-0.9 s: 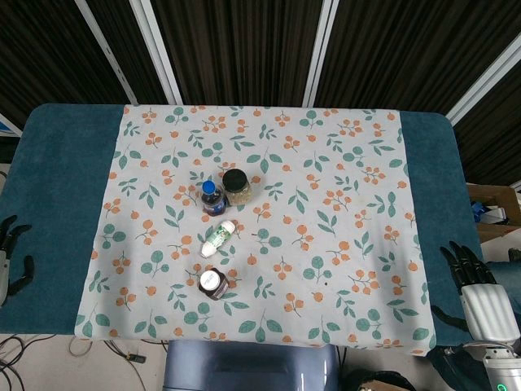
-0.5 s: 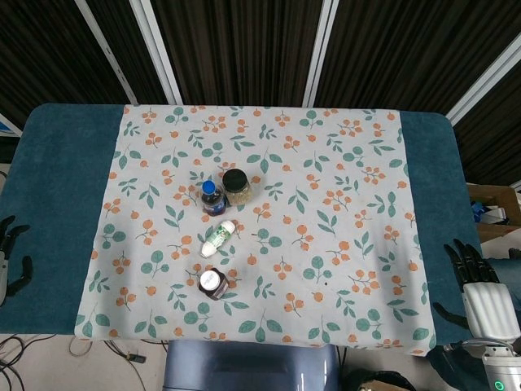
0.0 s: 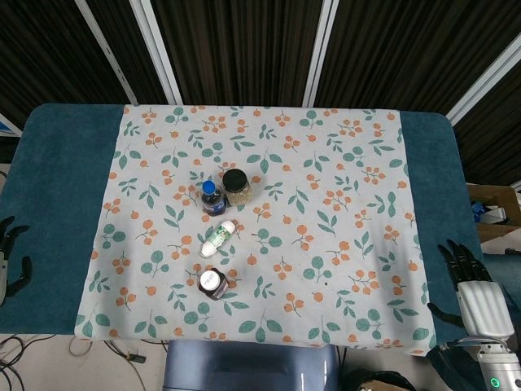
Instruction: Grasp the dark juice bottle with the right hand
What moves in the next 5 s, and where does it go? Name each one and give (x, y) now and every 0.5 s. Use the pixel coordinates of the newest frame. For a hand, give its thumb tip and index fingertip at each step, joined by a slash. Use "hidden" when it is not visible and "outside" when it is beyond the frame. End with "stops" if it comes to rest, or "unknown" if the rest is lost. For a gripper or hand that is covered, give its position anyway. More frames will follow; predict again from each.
dark juice bottle with white cap: (213, 284) (213, 284) (213, 284) (213, 284) (213, 284) (213, 284) (213, 284) (213, 284) (214, 284) (217, 284) (245, 257)
left robot hand: (26, 258)/(28, 227) (26, 258)/(28, 228) (24, 258)/(25, 228) (23, 258)/(24, 227) (22, 256)/(22, 226) (20, 254)/(20, 224) stops
right robot hand: (428, 305)/(439, 246) (406, 310)/(411, 249) (336, 314)/(324, 253) (288, 312)/(269, 254) (261, 312)/(243, 255) (242, 310)/(226, 256) (229, 307)/(214, 258) (220, 302)/(206, 261) (215, 299)/(201, 268) (214, 297)/(203, 280) (242, 274)/(233, 258)

